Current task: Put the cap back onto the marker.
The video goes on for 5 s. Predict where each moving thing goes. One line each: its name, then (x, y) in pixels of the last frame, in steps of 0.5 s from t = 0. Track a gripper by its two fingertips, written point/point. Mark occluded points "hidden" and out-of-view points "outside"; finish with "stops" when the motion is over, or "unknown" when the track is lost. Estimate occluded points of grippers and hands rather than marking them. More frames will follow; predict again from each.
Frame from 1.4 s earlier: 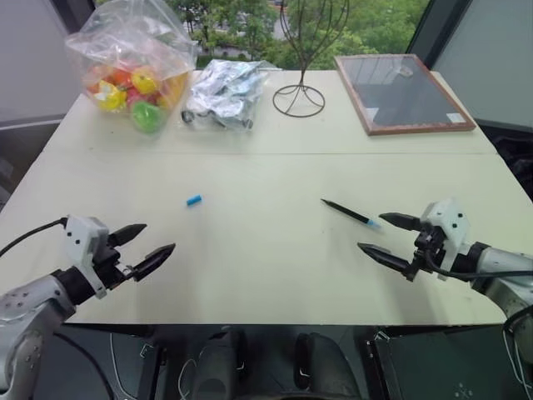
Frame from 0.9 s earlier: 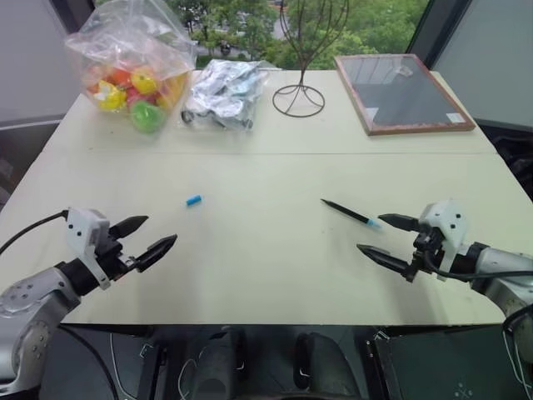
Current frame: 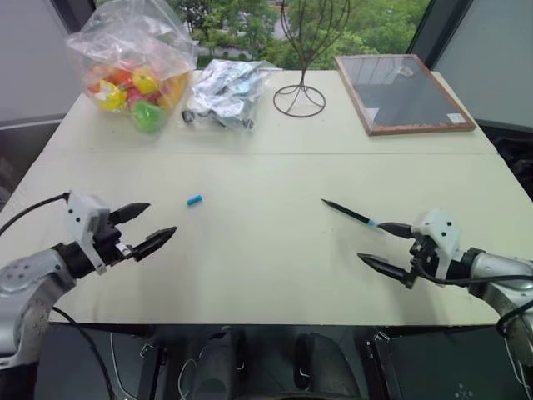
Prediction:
black marker with light blue end: (351, 212) (351, 212) (351, 212) (350, 213) (349, 213) (348, 213) (345, 212) (345, 210) (341, 179) (327, 179) (319, 189)
left gripper: (151, 204)/(177, 227) (177, 203)/(197, 231) (203, 203)/(217, 235) (215, 204)/(226, 238) (216, 205)/(228, 239) (217, 208)/(230, 242) (219, 208)/(232, 241) (218, 207)/(232, 241) (162, 183)/(182, 213) (144, 183)/(164, 208) (163, 188)/(181, 210)
right gripper: (376, 225)/(356, 253) (364, 211)/(345, 237) (351, 197)/(334, 221) (343, 197)/(329, 218) (339, 201)/(330, 219) (336, 204)/(331, 219) (333, 202)/(328, 216) (332, 202)/(329, 209) (327, 172)/(326, 179) (309, 172)/(308, 179) (300, 182)/(299, 188)

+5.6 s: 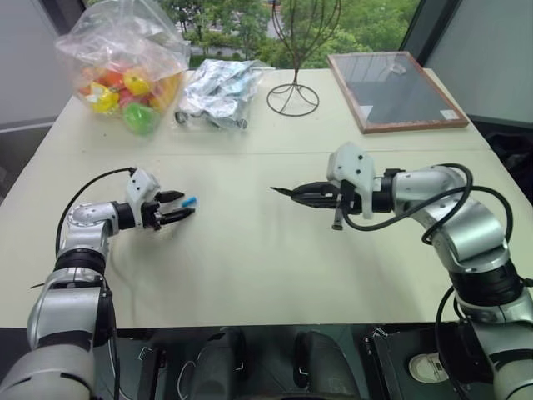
black marker with light blue end: (311, 198) (312, 197) (313, 184) (314, 172) (310, 167) (303, 167) stops
blue marker cap: (189, 202) (189, 202) (214, 185) (240, 168) (248, 167) (253, 168) (252, 168) (255, 167) (260, 169) (264, 170) (265, 170)
left gripper: (185, 194)/(196, 210) (187, 200)/(191, 204) (213, 183)/(216, 189) (239, 165)/(241, 173) (247, 163)/(249, 171) (253, 164)/(253, 173) (251, 164)/(252, 173) (254, 163)/(255, 172) (260, 165)/(260, 173) (262, 166)/(263, 175) (264, 166)/(265, 175)
right gripper: (291, 191)/(290, 198) (292, 189)/(291, 197) (294, 178)/(293, 186) (295, 168)/(295, 175) (292, 164)/(292, 171) (285, 163)/(285, 170) stops

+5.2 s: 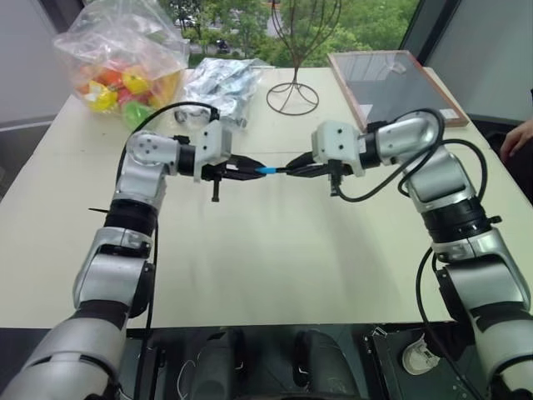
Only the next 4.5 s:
black marker with light blue end: (302, 170) (303, 172) (302, 173) (299, 175) (298, 175) (298, 173) (301, 174) (303, 174) (311, 169) (341, 155)
blue marker cap: (266, 170) (268, 172) (266, 174) (265, 177) (266, 176) (266, 174) (269, 174) (271, 174) (280, 166) (311, 145)
left gripper: (265, 166)/(266, 175) (268, 168)/(268, 176) (266, 170)/(267, 178) (264, 173)/(265, 181) (265, 172)/(266, 180) (265, 169)/(266, 178) (269, 170)/(269, 179) (275, 171)/(274, 187) (272, 162)/(270, 189) (247, 149)/(251, 173)
right gripper: (286, 167)/(286, 173) (287, 169)/(287, 176) (285, 171)/(285, 178) (284, 174)/(284, 181) (282, 174)/(282, 181) (282, 172)/(282, 179) (285, 173)/(285, 180) (287, 173)/(287, 179) (295, 165)/(295, 172) (326, 148)/(325, 155)

